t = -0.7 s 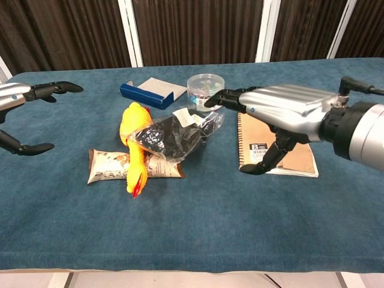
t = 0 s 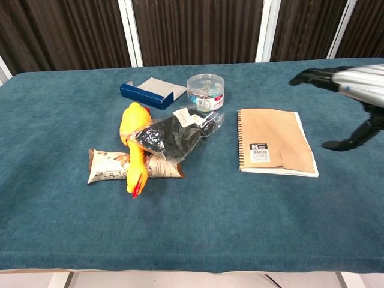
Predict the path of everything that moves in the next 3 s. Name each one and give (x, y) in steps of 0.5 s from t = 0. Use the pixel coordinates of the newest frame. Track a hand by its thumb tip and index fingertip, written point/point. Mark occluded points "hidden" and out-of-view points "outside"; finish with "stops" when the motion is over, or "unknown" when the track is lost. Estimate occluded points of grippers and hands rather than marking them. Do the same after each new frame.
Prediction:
brown spiral notebook: (275, 142) (275, 142) (275, 142) (276, 140) (274, 134) (257, 132) (251, 133)
right robot hand: (322, 145)/(290, 83) (311, 171)/(287, 114) (292, 172)/(271, 118) (292, 170)/(273, 117) (284, 151)/(267, 99) (228, 123)/(214, 65) (197, 118)/(183, 57)

